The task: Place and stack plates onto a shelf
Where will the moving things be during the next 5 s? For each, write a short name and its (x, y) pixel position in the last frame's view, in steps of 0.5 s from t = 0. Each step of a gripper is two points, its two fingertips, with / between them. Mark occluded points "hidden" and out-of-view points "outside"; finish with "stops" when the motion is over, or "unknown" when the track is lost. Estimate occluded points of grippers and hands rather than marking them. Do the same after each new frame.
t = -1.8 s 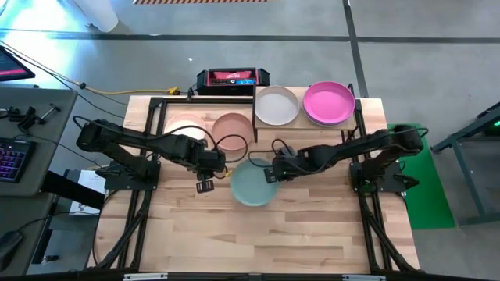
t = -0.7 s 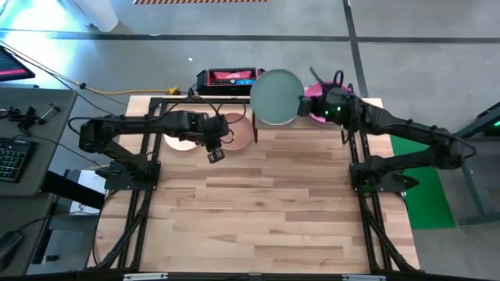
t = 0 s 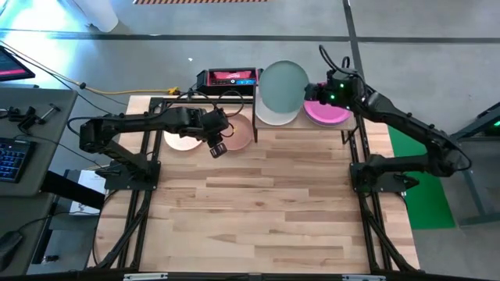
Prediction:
teal plate: (284, 87) (284, 80) (280, 83) (280, 92) (279, 100) (277, 103) stops
robot's right gripper: (306, 88)/(306, 88) (306, 77)/(306, 77) (302, 76)/(302, 76) (299, 88)/(299, 88) (297, 92)/(297, 92) (295, 90)/(296, 90) (292, 89)/(295, 89) (283, 106)/(285, 105) (286, 116)/(289, 115) (293, 114)/(296, 113) (290, 113)/(292, 112)

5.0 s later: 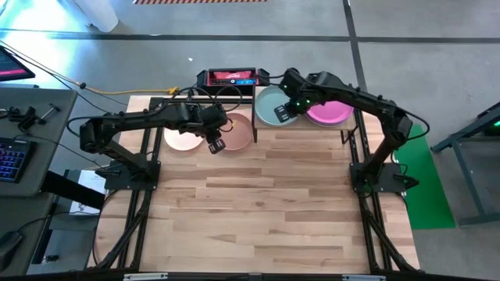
pale pink plate: (184, 132) (184, 132) (184, 132) (184, 132) (184, 132) (184, 132) (183, 133) (189, 123) (209, 96) (229, 68) (249, 68)
robot's left gripper: (216, 129)/(218, 134) (206, 129)/(209, 133) (202, 134)/(205, 137) (197, 141)/(200, 144) (193, 145)/(196, 148) (192, 146)/(195, 149) (192, 147)/(193, 148) (197, 145)/(197, 145) (206, 115)/(206, 115) (229, 82)/(229, 82) (250, 90)/(250, 90)
robot's right gripper: (290, 113)/(292, 112) (286, 112)/(288, 110) (286, 112)/(288, 110) (286, 112)/(288, 110) (286, 111)/(288, 109) (286, 111)/(288, 109) (286, 111)/(288, 109) (286, 111)/(288, 109) (288, 99)/(291, 97) (300, 82)/(303, 80) (304, 80)/(306, 78)

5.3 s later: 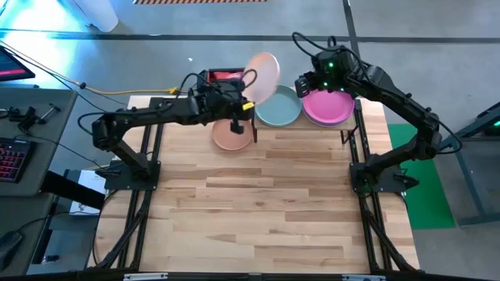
pale pink plate: (260, 79) (248, 91) (248, 94) (248, 97) (250, 95) (253, 92) (252, 93) (261, 90) (271, 85) (281, 81) (280, 89)
robot's left gripper: (255, 102)/(255, 102) (240, 113)/(240, 114) (236, 116)/(236, 116) (237, 117)/(237, 117) (235, 114)/(235, 114) (237, 110)/(237, 110) (237, 111)/(237, 111) (238, 111)/(237, 112) (236, 106)/(236, 112) (231, 100)/(232, 106) (231, 101)/(232, 106)
robot's right gripper: (301, 77)/(304, 76) (289, 72)/(294, 70) (275, 80)/(280, 78) (270, 87)/(275, 86) (272, 93)/(277, 92) (271, 95)/(277, 94) (274, 95)/(274, 95) (274, 95)/(274, 95) (283, 85)/(283, 85) (300, 82)/(300, 82) (299, 91)/(299, 91)

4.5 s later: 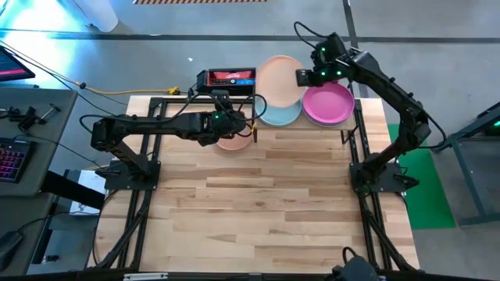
pale pink plate: (281, 81) (280, 89) (279, 97) (279, 100) stops
robot's left gripper: (231, 100)/(232, 106) (231, 101)/(232, 106) (231, 101)/(232, 106) (233, 102)/(233, 108) (233, 102)/(233, 108) (233, 102)/(233, 108) (233, 102)/(233, 108) (222, 117)/(223, 123) (217, 135)/(217, 141) (218, 141)/(217, 146) (219, 143)/(217, 148)
robot's right gripper: (300, 82)/(300, 82) (299, 91)/(299, 91) (299, 97)/(299, 97) (297, 99)/(297, 99) (297, 98)/(300, 97) (295, 99)/(299, 98) (297, 98)/(300, 97) (289, 108)/(293, 107) (286, 114)/(290, 113) stops

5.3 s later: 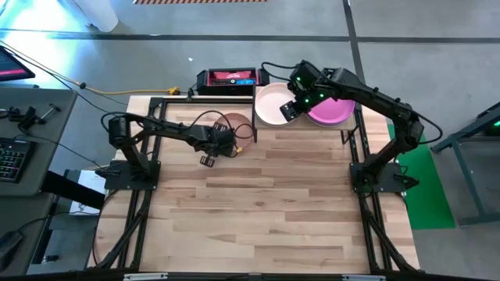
terracotta plate: (233, 131) (223, 127) (217, 111) (227, 95) (239, 102) (243, 106) (245, 103) (248, 100) (247, 101) (252, 96) (270, 84)
robot's left gripper: (219, 143)/(217, 148) (216, 145)/(216, 145) (214, 134)/(214, 134) (217, 114)/(217, 114) (223, 120)/(223, 120) (226, 123)/(226, 123) (227, 120)/(227, 120) (231, 116)/(231, 116) (231, 116)/(231, 116) (231, 112)/(229, 115) (221, 100)/(221, 106)
robot's right gripper: (286, 114)/(290, 112) (286, 114)/(290, 112) (285, 112)/(289, 110) (270, 92)/(273, 90) (268, 90)/(272, 89) (269, 97)/(272, 95) (267, 102)/(270, 100) (267, 102)/(271, 100) (268, 101)/(269, 101) (273, 94)/(273, 94) (289, 85)/(289, 85)

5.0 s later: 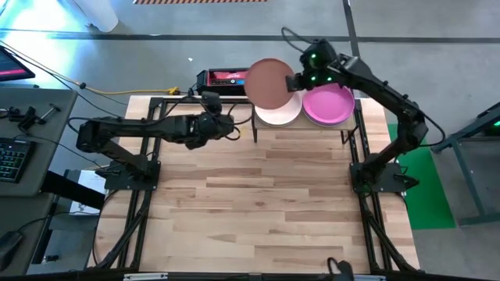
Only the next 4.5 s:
terracotta plate: (270, 84) (279, 87) (277, 95) (278, 98) (278, 99) (277, 100) (277, 100) (276, 102) stops
robot's left gripper: (221, 100)/(221, 106) (218, 98)/(220, 104) (215, 94)/(217, 100) (207, 87)/(210, 93) (204, 85)/(207, 91) (205, 85)/(207, 91) stops
robot's right gripper: (289, 85)/(289, 85) (300, 89)/(300, 89) (298, 96)/(299, 96) (300, 100)/(300, 100) (298, 101)/(298, 101) (296, 103)/(296, 103) (295, 102)/(298, 102) (292, 104)/(298, 105) stops

